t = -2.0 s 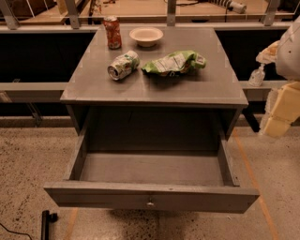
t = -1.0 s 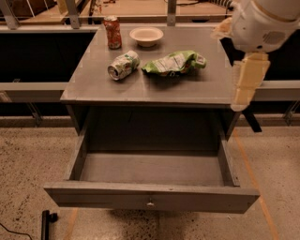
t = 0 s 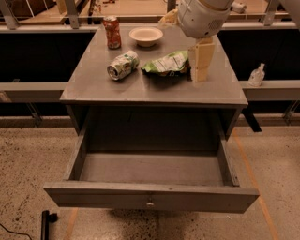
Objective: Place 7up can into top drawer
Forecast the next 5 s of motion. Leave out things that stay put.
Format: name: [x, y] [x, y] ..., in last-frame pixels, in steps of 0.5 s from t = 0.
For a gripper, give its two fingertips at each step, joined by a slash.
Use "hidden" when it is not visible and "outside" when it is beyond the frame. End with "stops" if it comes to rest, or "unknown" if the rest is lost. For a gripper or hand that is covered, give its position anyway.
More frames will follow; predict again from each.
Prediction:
green and white 7up can: [124, 65] [124, 65] [124, 65] [124, 65] [124, 65] [123, 65] [121, 64] [122, 61] [132, 51] [135, 47] [136, 45]
robot gripper: [158, 24]/[197, 85] [143, 26]/[183, 83] [128, 28]/[168, 80] [114, 32]/[156, 77] [105, 38]/[147, 78] [100, 43]/[136, 77] [103, 60]/[120, 77] [103, 57]/[120, 74] [112, 45]/[129, 63] [114, 37]/[131, 59] [116, 33]/[131, 57]

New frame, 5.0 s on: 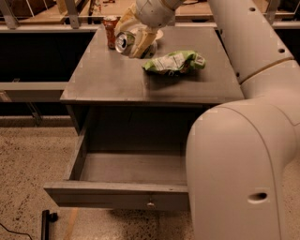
green and white 7up can: [136, 45] [140, 43] [142, 53] [141, 100] [144, 150] [150, 160] [157, 156] [156, 153] [153, 153] [150, 156] [147, 157]
robot gripper: [116, 33]/[131, 57] [120, 24]/[130, 54] [124, 29]/[129, 60] [124, 79]/[128, 107] [127, 131]/[131, 156] [132, 145]/[138, 169] [139, 143]/[146, 165] [138, 141]/[145, 163] [137, 140]/[143, 163] [139, 129]/[147, 169] [144, 120]/[153, 173]

